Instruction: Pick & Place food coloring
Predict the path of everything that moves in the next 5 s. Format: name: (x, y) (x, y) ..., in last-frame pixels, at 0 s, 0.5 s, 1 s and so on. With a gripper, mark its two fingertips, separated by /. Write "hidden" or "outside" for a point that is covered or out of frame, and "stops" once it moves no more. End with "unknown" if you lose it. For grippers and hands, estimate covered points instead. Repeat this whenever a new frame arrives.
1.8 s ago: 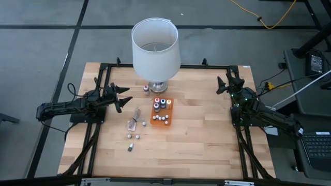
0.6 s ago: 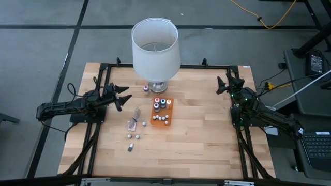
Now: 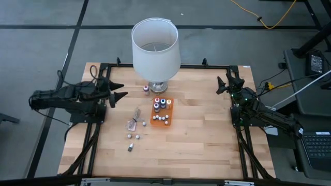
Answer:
robot's left gripper: (125, 86)/(128, 92) (134, 99)/(140, 103) (135, 113)/(142, 118) (142, 120)/(147, 126) (142, 118)/(144, 126) (144, 118)/(142, 126) (145, 119)/(143, 127) (147, 119)/(145, 127) (147, 119)/(145, 126) (147, 121)/(146, 125) (145, 123)/(144, 125)

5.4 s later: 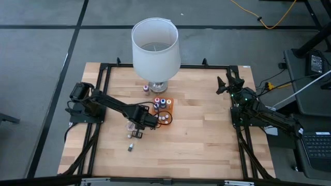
robot's left gripper: (144, 123)/(143, 125) (141, 119)/(140, 122) (148, 114)/(148, 116) (155, 115)/(155, 117) (161, 118)/(161, 121) (164, 121)/(164, 123) (164, 121)/(164, 124) (164, 121)/(165, 124) (164, 120)/(164, 124) (154, 121)/(156, 127) (145, 133)/(147, 140)

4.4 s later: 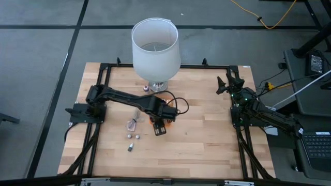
robot's left gripper: (158, 119)/(159, 125) (145, 131)/(147, 139) (140, 138)/(141, 144) (137, 133)/(138, 140) (137, 134)/(138, 140) (138, 135)/(138, 139) (138, 138)/(138, 140) (138, 131)/(139, 133) (148, 121)/(148, 123) (163, 119)/(164, 120) (167, 120)/(167, 122)

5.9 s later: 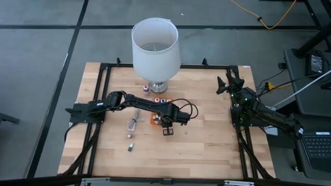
robot's left gripper: (166, 120)/(166, 123) (167, 118)/(168, 124) (164, 113)/(167, 120) (148, 113)/(152, 119) (132, 122)/(138, 127) (125, 131)/(131, 135) (126, 134)/(132, 138) (128, 133)/(133, 138) (129, 135)/(133, 139) (131, 137)/(132, 139) (132, 131)/(133, 133)

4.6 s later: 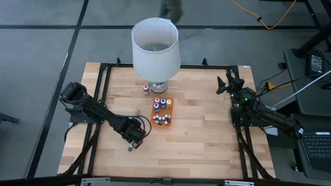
robot's left gripper: (131, 137)/(132, 139) (133, 129)/(134, 131) (145, 120)/(145, 122) (158, 118)/(159, 120) (162, 120)/(162, 122) (163, 121)/(164, 122) (164, 120)/(165, 123) (164, 118)/(165, 122) (158, 120)/(161, 127) (139, 131)/(143, 139) (127, 139)/(132, 144)

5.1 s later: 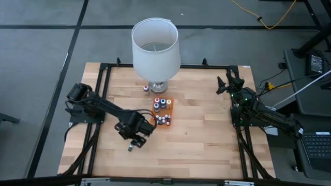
robot's left gripper: (126, 140)/(132, 144) (129, 140)/(134, 144) (129, 144)/(135, 147) (130, 144)/(135, 148) (131, 144)/(135, 147) (133, 145)/(134, 146) (138, 137)/(139, 138) (141, 126)/(142, 128) (146, 111)/(146, 113) (155, 109)/(156, 110) (164, 110)/(165, 111)

